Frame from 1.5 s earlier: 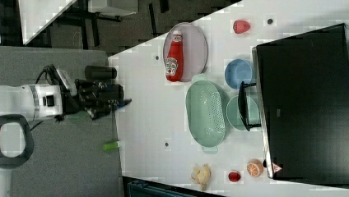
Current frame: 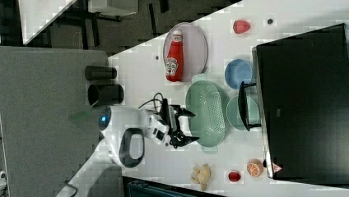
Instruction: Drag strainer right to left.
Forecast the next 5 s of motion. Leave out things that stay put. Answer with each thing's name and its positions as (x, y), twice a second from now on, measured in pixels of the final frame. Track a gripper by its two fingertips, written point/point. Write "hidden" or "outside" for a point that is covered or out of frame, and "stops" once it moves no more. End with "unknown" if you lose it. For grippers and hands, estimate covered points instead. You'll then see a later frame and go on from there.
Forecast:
green oval strainer: (206, 114) (206, 114) (201, 115) (194, 118) (184, 118) (171, 116) (164, 119) (157, 121) (151, 121) (145, 121) (143, 121)
robot gripper: (195, 115)/(200, 138) (205, 111)/(207, 134) (200, 111)/(203, 133) (190, 112)/(193, 133) (180, 112)/(183, 131) (167, 108)/(171, 127) (161, 112)/(164, 131) (155, 115)/(157, 133) (149, 116)/(151, 134) (142, 118)/(144, 134) (129, 116)/(133, 133)

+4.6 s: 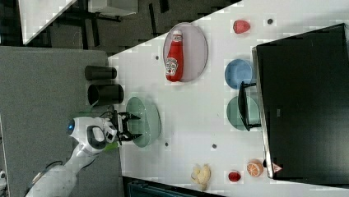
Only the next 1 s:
robot gripper: (141, 118)/(142, 134) (125, 115)/(130, 133) (114, 98)/(138, 127)

